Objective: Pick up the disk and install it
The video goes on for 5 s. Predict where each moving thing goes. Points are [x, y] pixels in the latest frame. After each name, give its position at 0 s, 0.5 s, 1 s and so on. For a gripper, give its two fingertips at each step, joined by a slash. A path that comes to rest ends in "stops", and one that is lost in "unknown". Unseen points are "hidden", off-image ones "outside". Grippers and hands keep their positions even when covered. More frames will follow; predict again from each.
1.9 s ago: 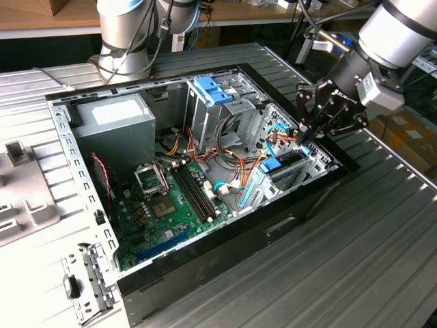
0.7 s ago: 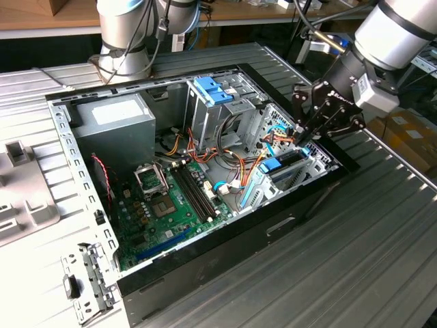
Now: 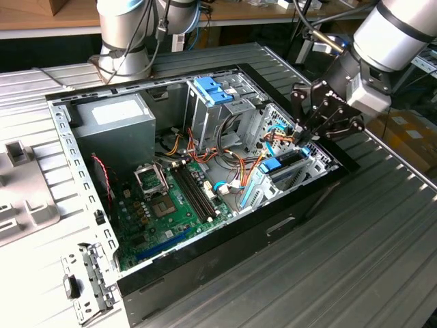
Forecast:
gripper: [302, 137]/[306, 139] [302, 137]/[306, 139] [300, 138]/[304, 140] [298, 139]/[302, 141] [297, 140]/[301, 142] stops

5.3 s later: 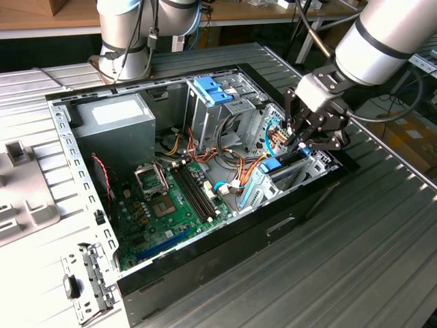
gripper: [296, 142]/[299, 145] [296, 142]/[299, 145] [298, 143]/[301, 147] [298, 145]/[300, 148] [297, 146]/[300, 149] [298, 145]/[300, 149] [297, 146]/[300, 149] [297, 147]/[300, 150] [297, 147]/[300, 150] [295, 145]/[301, 152] [295, 144]/[302, 153]

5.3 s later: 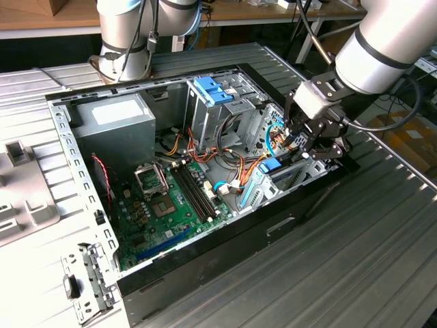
gripper: [294, 144]/[302, 153] [294, 141]/[304, 153] [295, 137]/[305, 150] [297, 141]/[301, 146] [301, 142]/[301, 143] [302, 143]/[302, 143] [302, 144]/[302, 144] [303, 142]/[303, 142] [306, 139]/[306, 139] [310, 135]/[310, 136] [311, 134]/[312, 134]

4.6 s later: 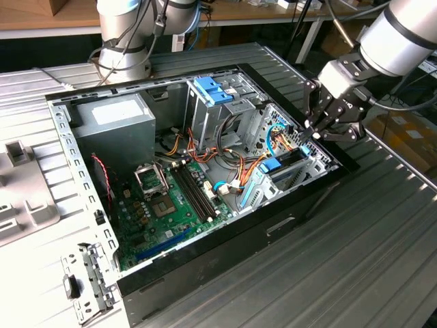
gripper: [311, 135]/[311, 135] [311, 134]/[312, 134] [311, 134]/[312, 134] [311, 134]/[312, 134] [310, 132]/[313, 137] [306, 127]/[317, 141] [308, 124]/[319, 138] [294, 113]/[305, 126] stops

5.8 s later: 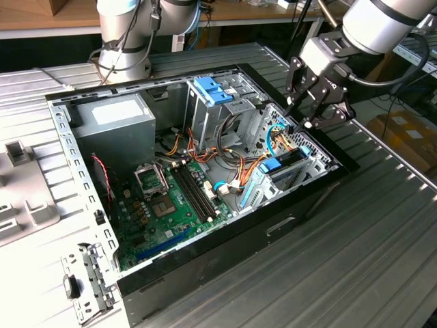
gripper: [293, 112]/[304, 126] [294, 111]/[304, 125] [295, 115]/[307, 128] [295, 117]/[307, 130] [291, 118]/[303, 130] [291, 118]/[303, 130] [292, 119]/[302, 130] [296, 124]/[297, 124] [296, 124]/[297, 124] [295, 123]/[298, 126] [293, 121]/[300, 128]

